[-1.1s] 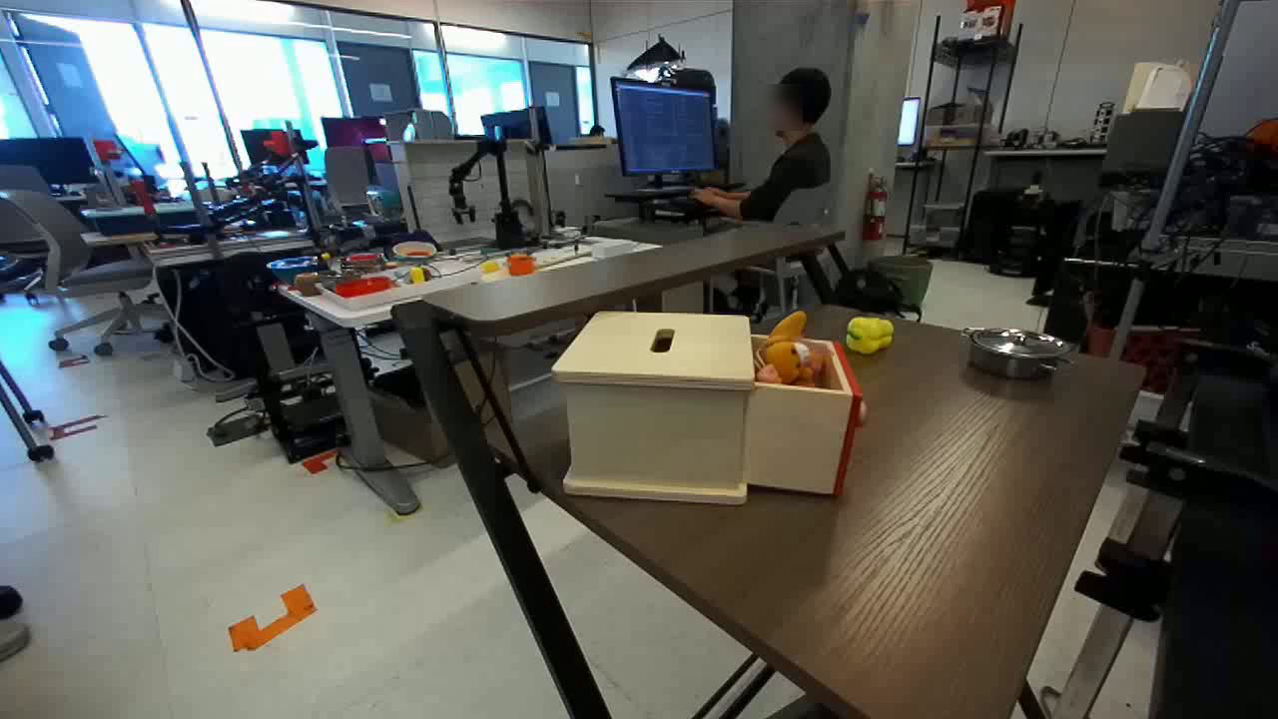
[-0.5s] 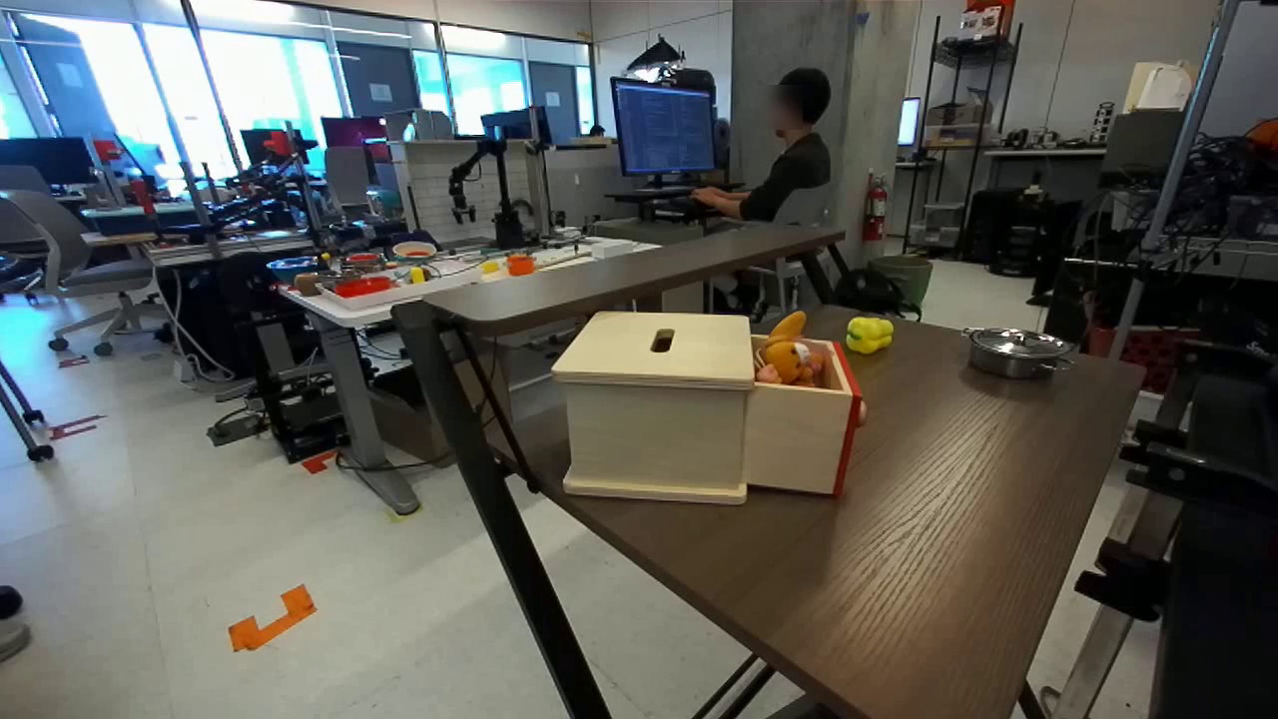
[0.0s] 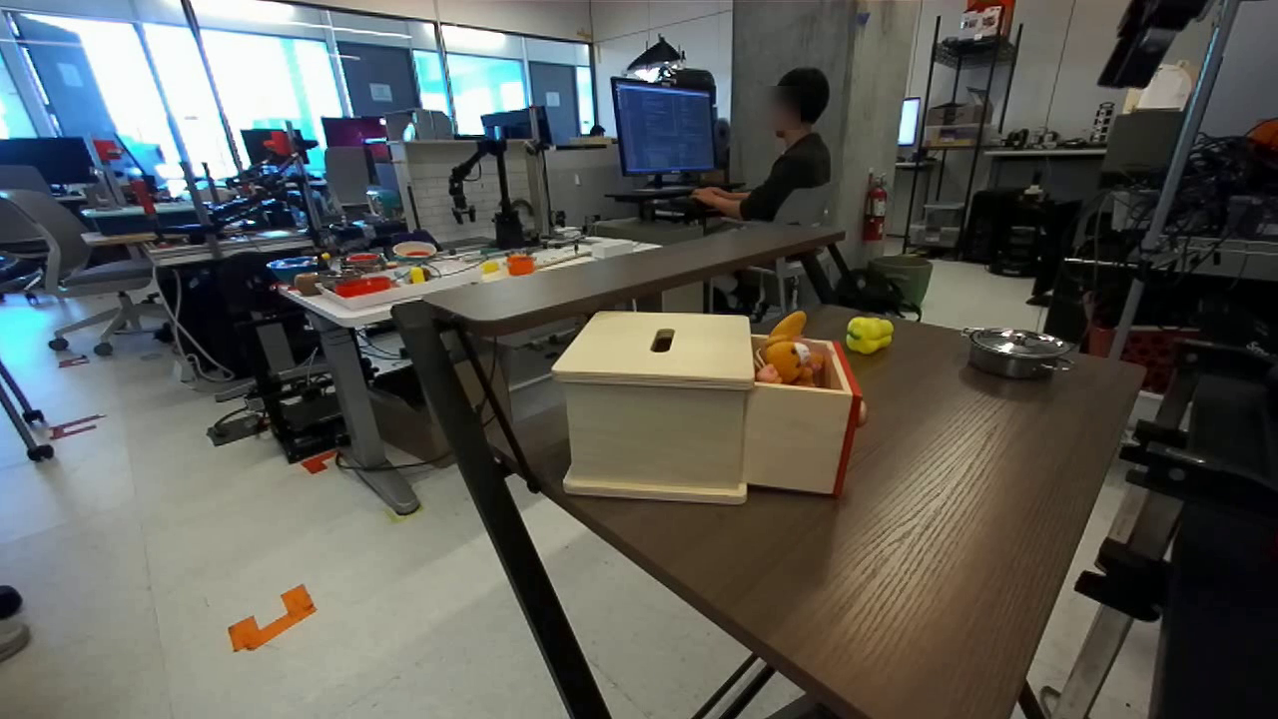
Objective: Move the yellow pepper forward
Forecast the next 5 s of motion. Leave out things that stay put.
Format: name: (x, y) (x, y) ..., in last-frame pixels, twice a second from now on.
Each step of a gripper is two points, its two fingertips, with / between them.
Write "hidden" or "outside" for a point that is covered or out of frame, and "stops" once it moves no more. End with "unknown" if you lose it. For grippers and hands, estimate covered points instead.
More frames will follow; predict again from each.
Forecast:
yellow bell pepper: (869, 334) (869, 334) (869, 334) (869, 334) (869, 334) (870, 329) (899, 304) (942, 269) (984, 234) (1056, 349) (1044, 421)
gripper: (1109, 88)/(1128, 89) (962, 193)/(999, 209) (894, 265)/(930, 286) (869, 298)/(903, 319) (856, 316)/(883, 335) (857, 325)/(874, 337) (867, 286)/(885, 298) (920, 218)/(949, 229) (962, 229)/(1016, 242) (1021, 341)/(1103, 360) (1006, 410)/(1082, 439)

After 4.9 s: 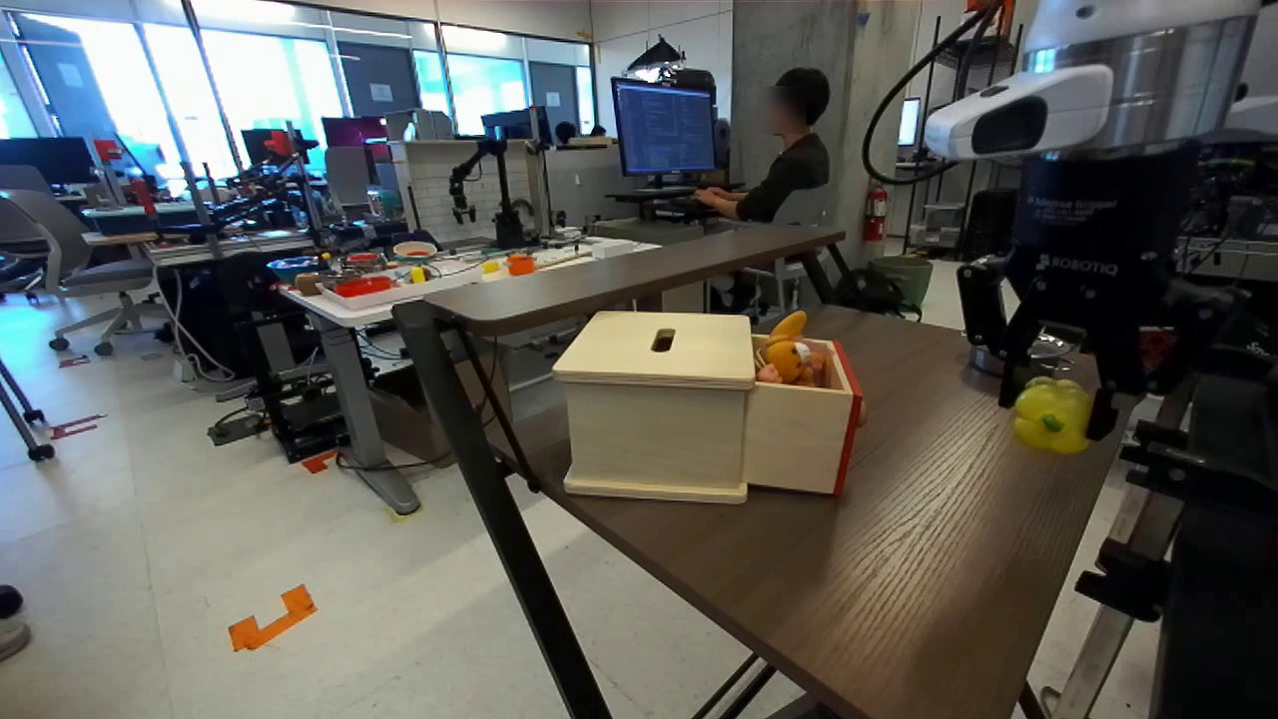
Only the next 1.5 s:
yellow bell pepper: (1052, 415) (993, 458) (968, 469) (968, 469)
gripper: (1013, 403)/(1091, 430) (958, 443)/(1020, 476) (925, 445)/(1000, 490) (899, 378)/(980, 431)

